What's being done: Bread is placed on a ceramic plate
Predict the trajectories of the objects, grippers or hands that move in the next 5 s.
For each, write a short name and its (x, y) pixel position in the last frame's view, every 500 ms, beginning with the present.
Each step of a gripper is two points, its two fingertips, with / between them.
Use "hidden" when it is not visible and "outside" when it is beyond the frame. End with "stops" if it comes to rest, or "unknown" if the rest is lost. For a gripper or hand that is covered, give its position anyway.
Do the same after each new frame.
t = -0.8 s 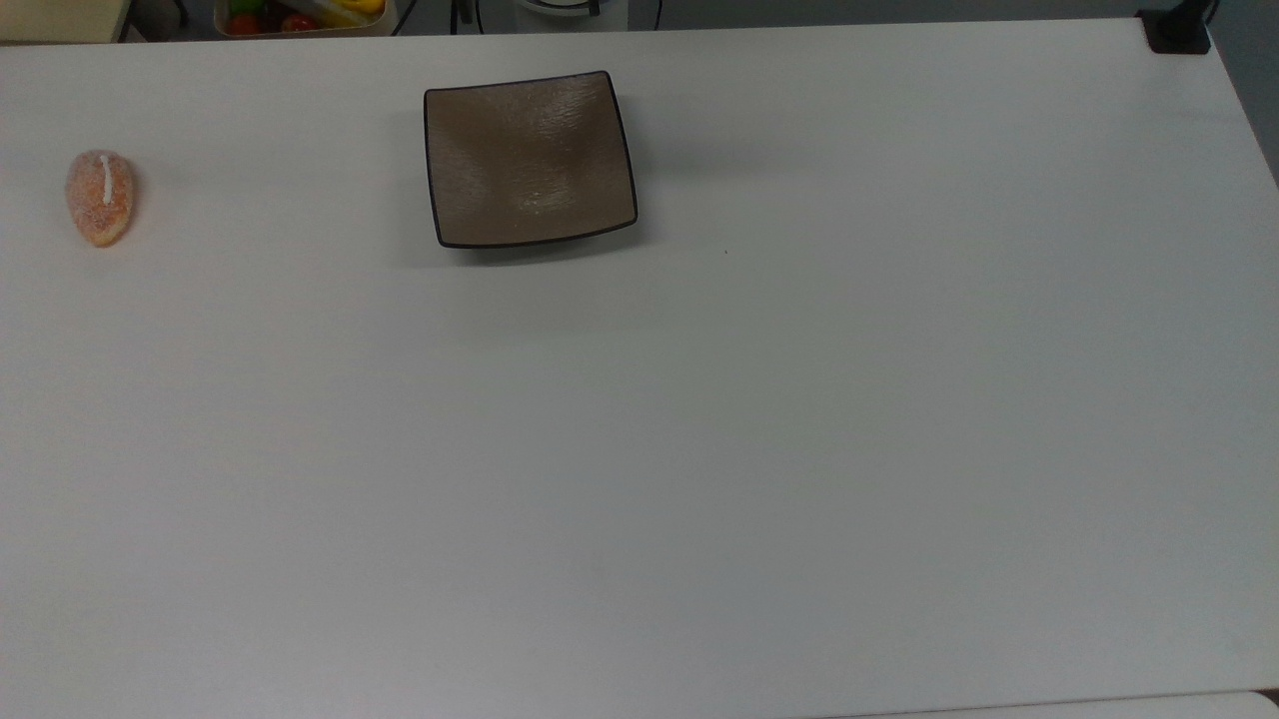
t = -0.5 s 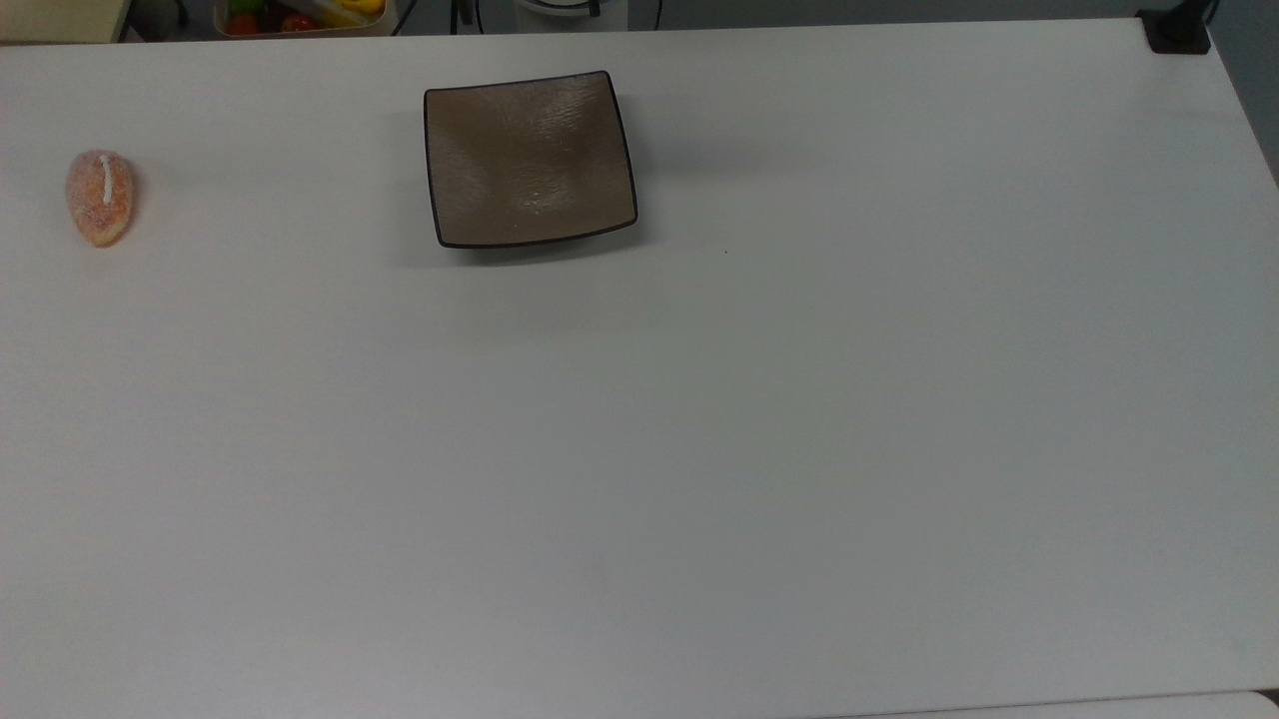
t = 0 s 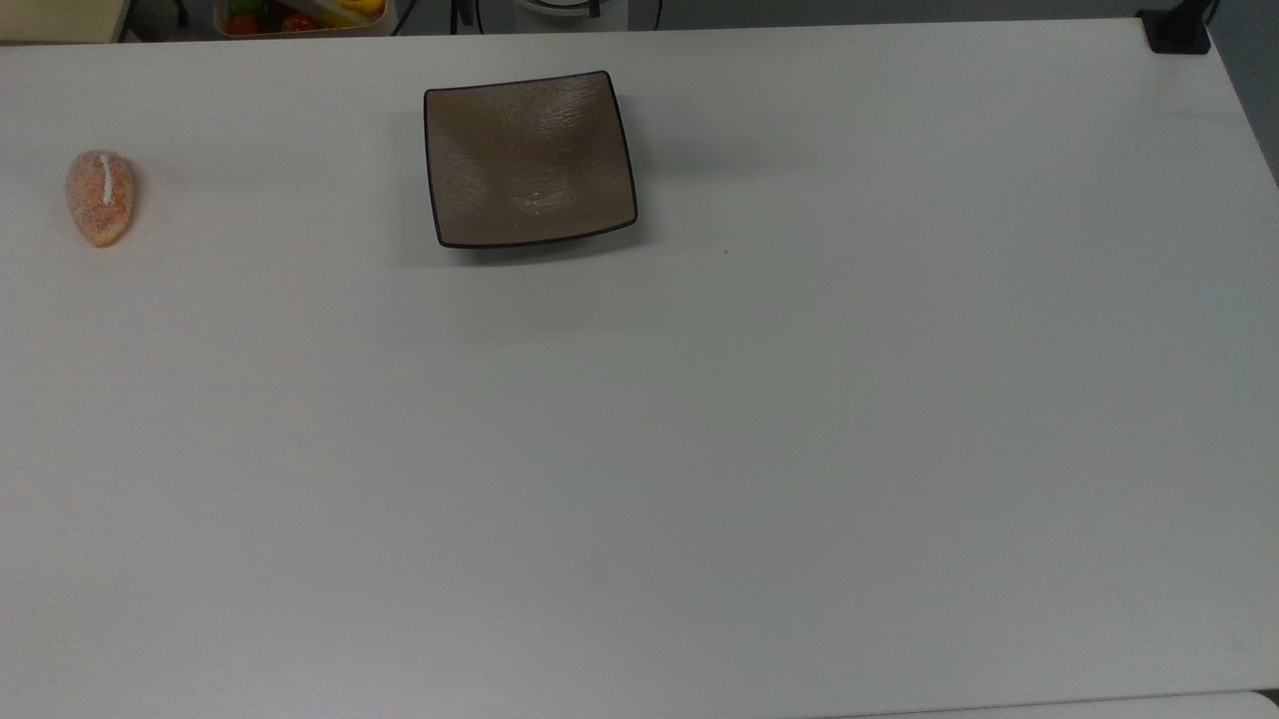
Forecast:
oval bread roll: (102, 198) (102, 198) (102, 198) (102, 198) (102, 198) (102, 198) (102, 198) (104, 198) (108, 198) (110, 196) (141, 139)
gripper: (474, 19)/(588, 13) (467, 28)/(580, 9) (444, 30)/(553, 6) (291, 19)/(405, 3) (96, 59)/(207, 58) (54, 121)/(153, 126) (59, 159)/(153, 166) (57, 184)/(147, 193) (77, 198)/(163, 205) (95, 201)/(143, 204) (112, 154)/(162, 154)

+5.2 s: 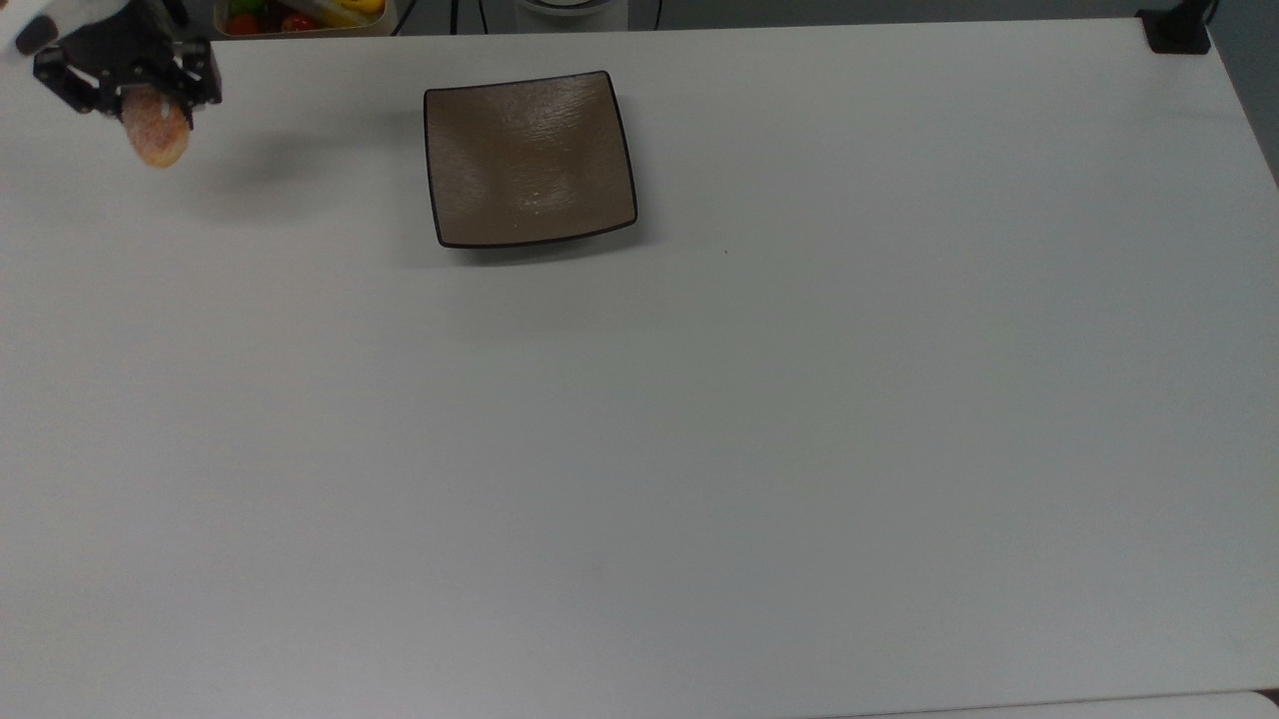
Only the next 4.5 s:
oval bread roll: (154, 116) (277, 44) (427, 59) (520, 82) (549, 130) (553, 162) stops
gripper: (139, 129)/(192, 125) (255, 64)/(311, 51) (403, 77)/(460, 62) (492, 96)/(546, 80) (524, 138)/(575, 124) (526, 171)/(578, 159) (509, 169)/(588, 155) (478, 79)/(575, 66) outside (472, 57)/(585, 61)

